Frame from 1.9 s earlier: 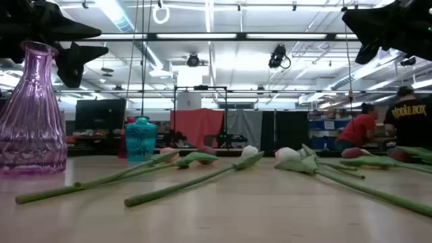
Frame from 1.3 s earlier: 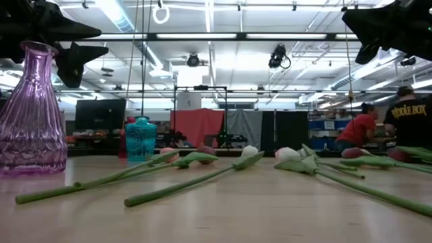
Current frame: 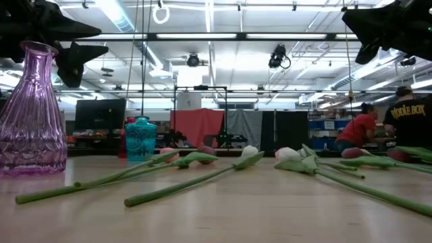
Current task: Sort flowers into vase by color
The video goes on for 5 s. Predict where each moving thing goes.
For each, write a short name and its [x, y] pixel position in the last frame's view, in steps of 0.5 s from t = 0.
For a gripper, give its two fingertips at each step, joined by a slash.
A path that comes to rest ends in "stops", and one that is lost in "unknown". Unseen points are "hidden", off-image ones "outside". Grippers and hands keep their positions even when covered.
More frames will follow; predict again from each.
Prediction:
dark red tulip: [383, 162] [383, 162] [383, 162] [383, 162] [383, 162] [383, 162] [383, 162] [383, 162] [370, 163] [335, 113] [229, 43]
white tulip: [341, 180] [341, 180] [341, 180] [341, 180] [341, 180] [341, 180] [341, 180] [341, 180] [341, 180] [332, 184] [332, 184]
robot's left gripper: [106, 48]/[99, 31] [107, 41]/[100, 25] [109, 46]/[106, 31] [109, 38]/[106, 24] [126, 39]/[128, 29] [137, 33]/[140, 27] [139, 34]/[142, 28] [140, 37]/[143, 30] [140, 37]/[143, 31] [124, 13]/[121, 3] [113, 33]/[112, 26]
robot's right gripper: [344, 15]/[341, 19] [345, 11]/[343, 16] [346, 9]/[344, 14] [339, 20]/[337, 25] [306, 85]/[308, 88] [362, 123]/[374, 127] [404, 154]/[418, 153] [403, 164]/[417, 164] [410, 176]/[412, 175] [341, 119]/[341, 119] [224, 50]/[224, 51]

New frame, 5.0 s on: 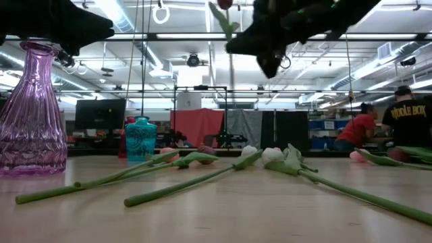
dark red tulip: [229, 43] [179, 44] [158, 47] [160, 51] [157, 51] [157, 72] [158, 73] stops
robot's right gripper: [224, 50]/[224, 51] [167, 44]/[167, 45] [154, 47]/[154, 48] [158, 54]/[158, 54] [153, 53]/[153, 54] [154, 65]/[158, 73] [166, 51]/[171, 64] [200, 22]/[206, 34] [317, 82]/[326, 83] [412, 123]/[420, 115] [410, 141]/[416, 130]

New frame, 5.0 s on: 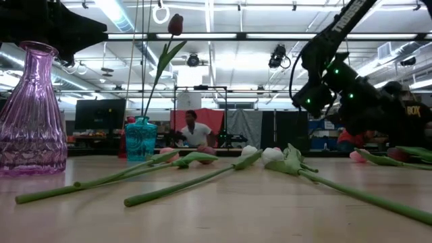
dark red tulip: [413, 155] [413, 155] [411, 153] [395, 141] [319, 139] [318, 154] [324, 161] [324, 161] [317, 159] [273, 106] [213, 84]
robot's left gripper: [108, 37]/[106, 29] [108, 37]/[106, 30] [108, 37]/[106, 30] [108, 37]/[106, 29] [108, 37]/[106, 29] [108, 37]/[106, 29] [108, 37]/[106, 29] [108, 37]/[106, 29] [108, 37]/[106, 29] [107, 29]/[105, 20] [107, 33]/[106, 24]
robot's right gripper: [410, 141]/[416, 130] [415, 153]/[417, 144] outside [387, 139]/[387, 138] [279, 120]/[280, 120] [294, 129]/[299, 129] [306, 147]/[313, 149] [305, 157]/[310, 158] [312, 163]/[313, 163] [258, 95]/[258, 95] [194, 64]/[194, 64]

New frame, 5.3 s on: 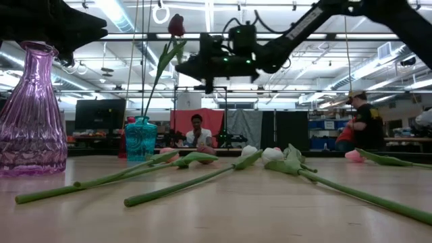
dark red tulip: [159, 74] [159, 74] [156, 72] [156, 72] [155, 72] [153, 71] [143, 70] [139, 70] stops
dark red tulip: [178, 72] [157, 62] [146, 55] [150, 66] [153, 78] [156, 86] stops
dark red tulip: [132, 175] [132, 175] [132, 175] [132, 175] [132, 175] [132, 175] [132, 175] [132, 175] [132, 175] [152, 167] [223, 116]
pink tulip: [135, 168] [135, 168] [135, 168] [135, 168] [135, 168] [135, 168] [135, 168] [135, 168] [136, 168] [152, 168] [207, 168]
white tulip: [204, 178] [204, 178] [204, 178] [204, 178] [204, 178] [204, 178] [204, 178] [204, 178] [204, 178] [221, 175] [292, 165]
white tulip: [332, 184] [332, 184] [332, 184] [332, 184] [332, 184] [332, 184] [332, 184] [332, 184] [332, 184] [332, 181] [333, 167]
robot's right gripper: [174, 65]/[174, 66] [155, 51]/[155, 51] [144, 49]/[144, 49] [143, 64]/[143, 65] [153, 84]/[154, 90] [184, 78]/[186, 85] [207, 120]/[217, 122] [181, 122]/[197, 127] [185, 149]/[202, 152] [195, 165]/[204, 165] [199, 94]/[201, 94]

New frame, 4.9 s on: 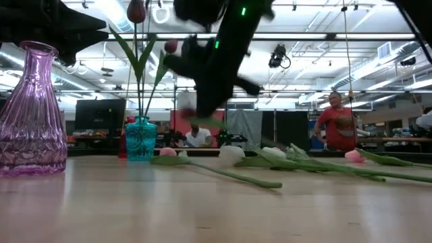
dark red tulip: [226, 130] [209, 71] [184, 49] [174, 43] [161, 51] [149, 76] stops
pink tulip: [388, 161] [388, 161] [388, 161] [388, 161] [388, 161] [388, 161] [388, 161] [388, 161] [388, 161] [384, 161] [375, 160]
robot's right gripper: [200, 117]/[202, 117] [177, 39]/[178, 40] [189, 15]/[189, 16] outside [169, 9]/[170, 10] [152, 47]/[153, 49] [153, 56]/[162, 62] [230, 100]/[241, 103] [370, 142]/[376, 137] [429, 170]/outside [429, 172]/[430, 171]

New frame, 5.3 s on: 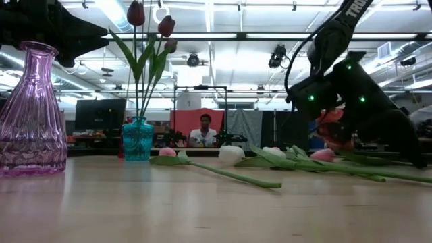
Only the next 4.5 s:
pink tulip: [370, 160] [296, 119] [221, 78] [160, 61] [108, 59] [56, 57] [51, 52] [56, 46] stops
robot's right gripper: [423, 166]/[423, 166] [336, 128]/[336, 128] [208, 78]/[208, 78] [172, 6]/[172, 6] outside outside outside/[79, 13] [137, 55]/[145, 70] [191, 126]/[203, 129] [188, 156]/[198, 156]

